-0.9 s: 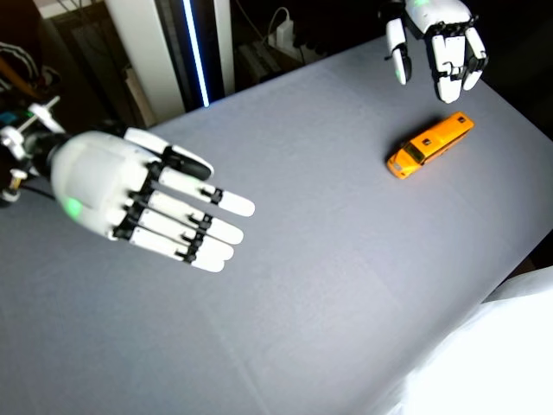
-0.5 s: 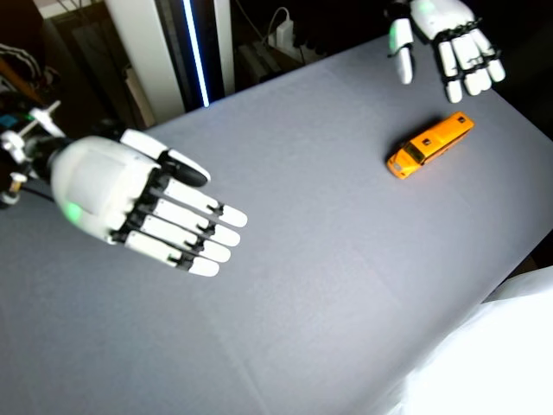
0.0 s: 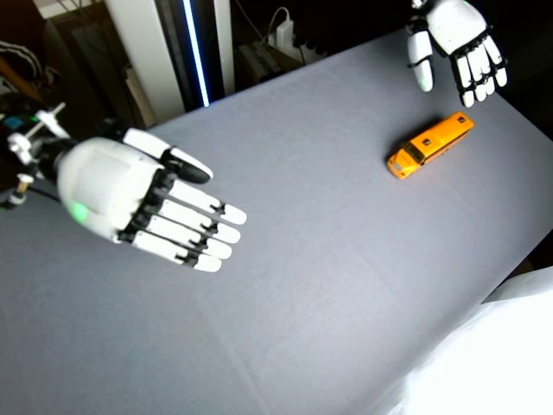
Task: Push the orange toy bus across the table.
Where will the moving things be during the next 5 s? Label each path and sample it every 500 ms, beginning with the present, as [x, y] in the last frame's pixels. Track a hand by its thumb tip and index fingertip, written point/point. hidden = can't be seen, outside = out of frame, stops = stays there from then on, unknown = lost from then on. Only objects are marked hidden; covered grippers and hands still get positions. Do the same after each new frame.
orange toy bus: [430, 145] [430, 145] [430, 145] [422, 151] [401, 164] [373, 182] [344, 201] [318, 218] [283, 243] [248, 267] [221, 285]
left robot hand: [209, 176]/[244, 219] [210, 183]/[239, 213] [212, 185]/[240, 210] [214, 184]/[241, 209] [215, 184]/[241, 210] [215, 185]/[242, 210] [213, 187]/[240, 212] [213, 186]/[240, 212] [214, 181]/[241, 207] [214, 176]/[243, 202] [195, 132]/[245, 144]
right robot hand: [427, 89]/[468, 105] [437, 93]/[469, 109] [429, 103]/[461, 114] [422, 112]/[455, 122] [411, 121]/[442, 136] [394, 132]/[422, 155] [364, 145]/[395, 173] [346, 145]/[379, 179] [355, 127]/[392, 164] [364, 108]/[404, 150] [391, 57]/[476, 72]

